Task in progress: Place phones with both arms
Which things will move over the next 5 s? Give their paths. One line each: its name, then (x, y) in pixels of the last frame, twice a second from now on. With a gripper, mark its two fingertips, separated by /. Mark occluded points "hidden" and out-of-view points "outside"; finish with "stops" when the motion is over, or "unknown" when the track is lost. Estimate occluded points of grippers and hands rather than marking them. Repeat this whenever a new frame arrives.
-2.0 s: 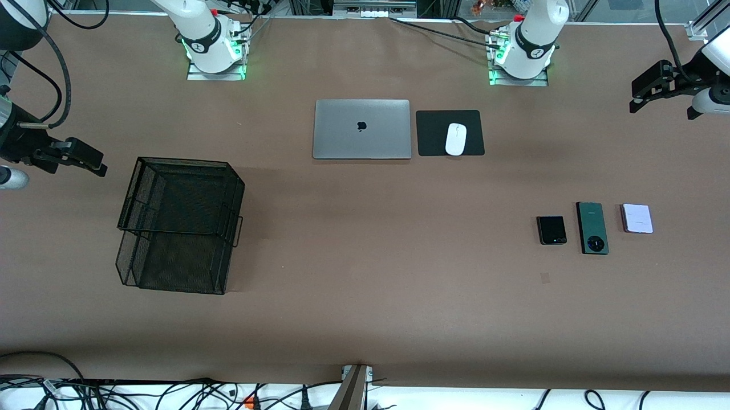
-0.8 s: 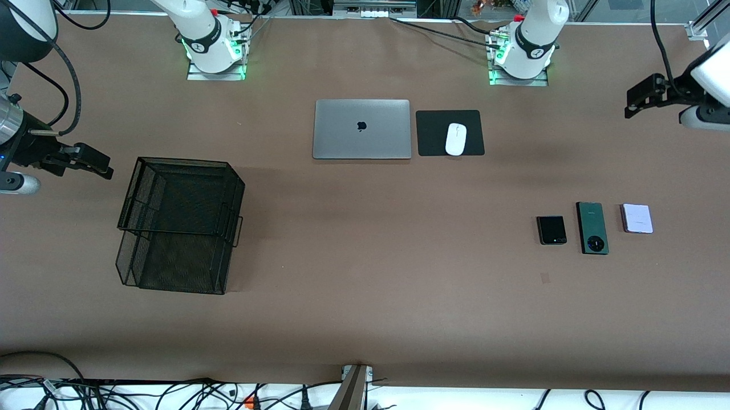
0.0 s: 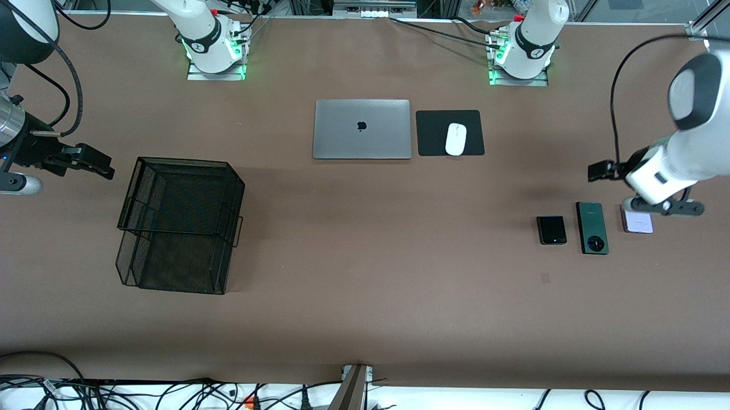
small black folded phone: (552, 230) (552, 230) (552, 230) (552, 230) (552, 230) (552, 230) (552, 230) (552, 230) (541, 237) (518, 239) hidden
robot's left gripper: (590, 179)/(629, 182) (566, 209)/(601, 212) (550, 227)/(582, 229) (544, 233)/(574, 231) (540, 232)/(569, 229) (536, 233)/(564, 229) (535, 233)/(560, 230) (536, 233)/(560, 230) (532, 241)/(557, 237) (469, 236)/(494, 229) (403, 229)/(428, 221)
robot's right gripper: (67, 173)/(110, 176) (69, 174)/(112, 177) (68, 174)/(111, 177) (63, 173)/(106, 177) (64, 171)/(106, 177) (66, 173)/(108, 180) (66, 174)/(107, 181) (60, 181)/(102, 188) (62, 190)/(104, 197) stops

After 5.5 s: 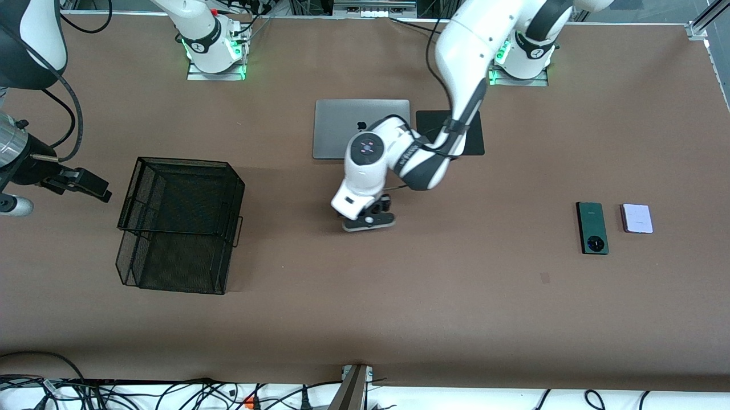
robot's left gripper: (349, 217)/(374, 214) (325, 205)/(349, 205) (322, 205)/(348, 204) (338, 221)/(370, 218) (399, 211)/(432, 210) (493, 210)/(527, 214) (566, 225)/(601, 231) (578, 228)/(611, 229) (581, 226)/(612, 226) (574, 227)/(604, 228) (575, 227)/(605, 228)
robot's right gripper: (66, 191)/(107, 198) (62, 191)/(102, 199) (61, 192)/(102, 199) (61, 189)/(102, 196) (158, 176)/(199, 178) (283, 194)/(318, 192) (312, 210)/(343, 208) (316, 211)/(345, 209) (320, 206)/(349, 206) stops

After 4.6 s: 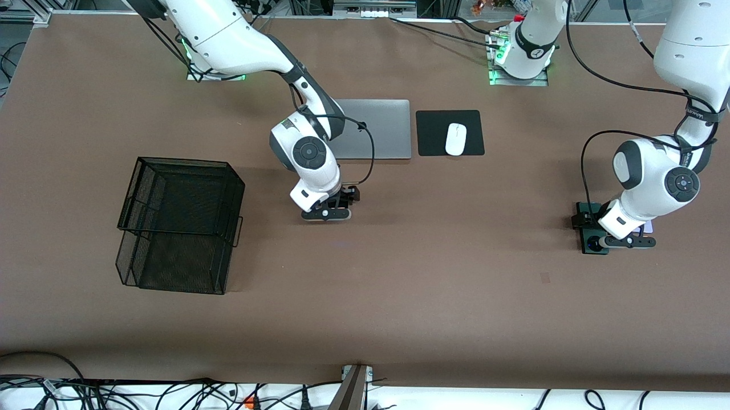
small black folded phone: (335, 204) (335, 204) (333, 205) (230, 198) (151, 192) (141, 195) (152, 200) stops
dark green smartphone: (592, 228) (592, 228) (592, 228) (592, 228) (592, 228) (592, 229) (584, 235) (557, 242) (487, 231) (410, 217) (367, 215)
robot's left gripper: (575, 227)/(604, 227) (576, 227)/(605, 228) (575, 228)/(604, 229) (576, 228)/(603, 230) (579, 229)/(603, 230) (579, 230)/(602, 230) (578, 234)/(601, 235) (548, 243)/(571, 244) (467, 229)/(492, 228) (388, 212)/(413, 209) (349, 217)/(373, 214)
robot's right gripper: (321, 203)/(349, 202) (319, 203)/(347, 202) (320, 207)/(343, 207) (229, 193)/(260, 198) (127, 189)/(158, 193) (129, 193)/(158, 196) (141, 198)/(168, 202) (138, 198)/(170, 203) (129, 200)/(163, 205) (106, 187)/(144, 191) (112, 184)/(152, 190)

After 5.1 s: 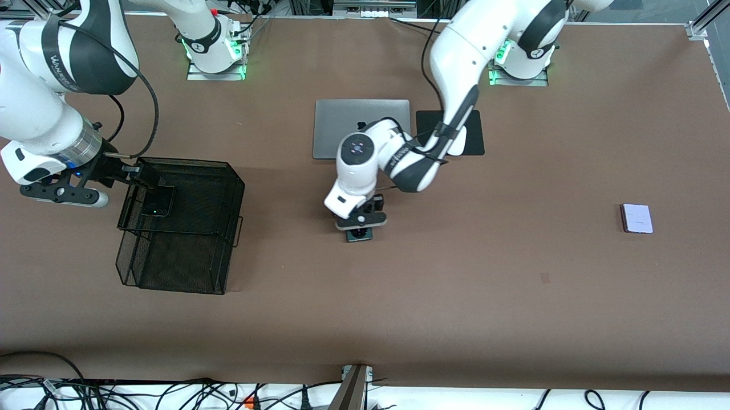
dark green smartphone: (359, 215) (339, 201) (339, 200) (339, 200) (339, 200) (339, 200) (339, 200) (339, 200) (339, 200) (332, 202) (291, 201)
robot's left gripper: (343, 216)/(367, 213) (326, 201)/(350, 200) (324, 202)/(353, 201) (343, 222)/(374, 217) (405, 234)/(436, 229) (481, 235)/(514, 236) (560, 238)/(595, 243) (620, 234)/(655, 239) (635, 226)/(667, 229) (627, 225)/(656, 226) (627, 223)/(655, 223)
robot's right gripper: (113, 184)/(153, 190) (113, 184)/(153, 190) (114, 184)/(154, 189) (138, 176)/(177, 180) (242, 170)/(280, 171) (306, 194)/(339, 195) (325, 206)/(355, 206) (325, 209)/(353, 210) (326, 210)/(351, 210) (322, 211)/(347, 212) (259, 198)/(289, 202)

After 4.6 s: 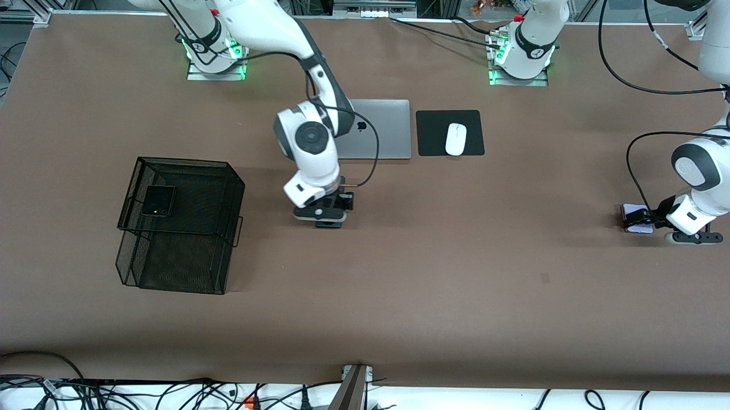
dark green smartphone: (330, 203) (282, 200) (234, 198) (185, 195) (192, 194) stops
lilac folded phone: (636, 219) (636, 219) (636, 219) (636, 219) (634, 221) (615, 231) (567, 238) (501, 232) (463, 229) hidden hidden
robot's left gripper: (626, 225)/(655, 226) (627, 223)/(655, 223) (622, 222)/(650, 222) (622, 221)/(647, 222) (622, 221)/(646, 222) (608, 235)/(633, 236) (551, 245)/(576, 244) (487, 242)/(513, 238) (425, 225)/(451, 220) (367, 216)/(393, 212) (332, 207)/(358, 207)
robot's right gripper: (317, 210)/(342, 212) (241, 196)/(271, 200) (162, 204)/(193, 206) (166, 205)/(194, 208) (177, 204)/(204, 206) (180, 204)/(207, 206) (176, 205)/(209, 207) (166, 199)/(201, 200) (143, 184)/(181, 186) (117, 179)/(158, 183) (119, 179)/(159, 183)

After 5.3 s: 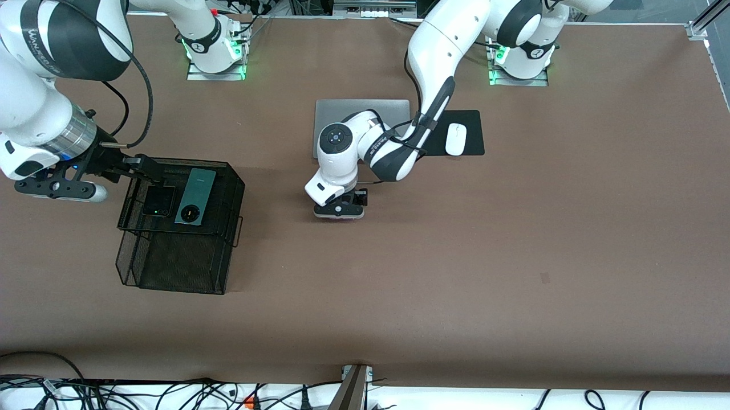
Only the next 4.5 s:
lilac folded phone: hidden hidden (343, 206) (343, 206) (343, 206) (343, 206) (343, 206) (325, 218) (307, 229) (205, 252)
robot's left gripper: (328, 206)/(354, 207) (332, 215)/(362, 214) (406, 233)/(440, 225) (515, 223)/(555, 219) (597, 186)/(643, 189) (615, 151)/(662, 157) (602, 128)/(648, 134) (625, 128)/(672, 135) stops
robot's right gripper: (119, 179)/(160, 183) (120, 179)/(161, 183) (190, 174)/(230, 180) (310, 196)/(343, 201) (325, 207)/(355, 210) (327, 211)/(357, 214) (328, 211)/(357, 213) (332, 212)/(357, 213) (307, 230)/(334, 233) (180, 253)/(214, 257)

